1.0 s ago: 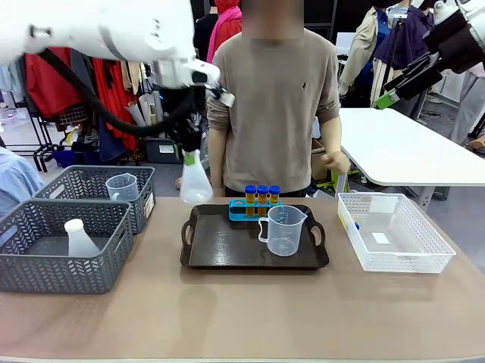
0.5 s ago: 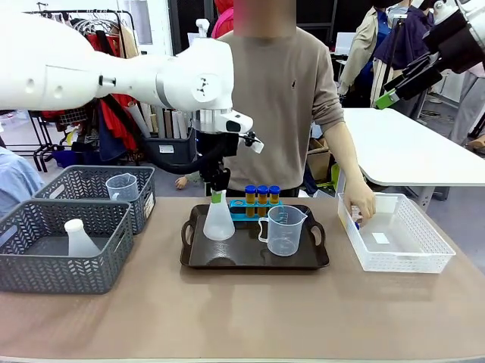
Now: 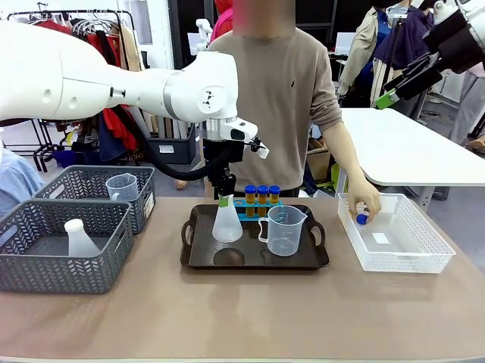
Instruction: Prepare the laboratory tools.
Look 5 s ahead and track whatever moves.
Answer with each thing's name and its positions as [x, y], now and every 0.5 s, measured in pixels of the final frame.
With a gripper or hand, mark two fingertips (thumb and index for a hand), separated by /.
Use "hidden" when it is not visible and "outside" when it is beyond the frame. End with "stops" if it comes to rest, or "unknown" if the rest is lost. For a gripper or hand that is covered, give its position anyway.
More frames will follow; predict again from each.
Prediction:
blue-capped test tube with yellow liquid: [358, 218] [328, 144] [277, 72] hidden hidden hidden hidden [251, 40] [245, 114] [237, 172] [239, 198]
left gripper: [224, 206]/[226, 200] [227, 212]/[230, 206] [226, 216]/[228, 209] [225, 217]/[227, 210] [225, 217]/[227, 209] [226, 207]/[227, 198] [227, 199]/[228, 191] [226, 197]/[228, 190] [223, 183]/[225, 177] [212, 147]/[215, 144] [198, 111]/[201, 108]
hand on the right: [354, 217]/[367, 222] [330, 132]/[338, 138] [278, 61]/[279, 51] outside outside outside outside outside [247, 104]/[245, 93] [240, 162]/[234, 157] [245, 180]/[237, 180]

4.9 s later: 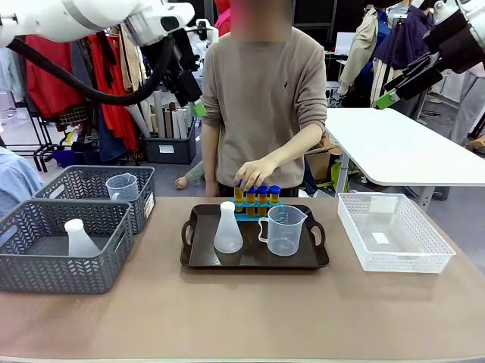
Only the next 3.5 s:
left gripper: [200, 116]/[203, 113] [188, 92]/[192, 88] [180, 84]/[184, 80] [172, 76]/[176, 71] [164, 68]/[168, 63] stops
hand on the right: [243, 184]/[236, 184] [252, 167]/[242, 163] [270, 177]/[265, 176] [287, 186]/[287, 190] [305, 196]/[309, 203] outside outside outside

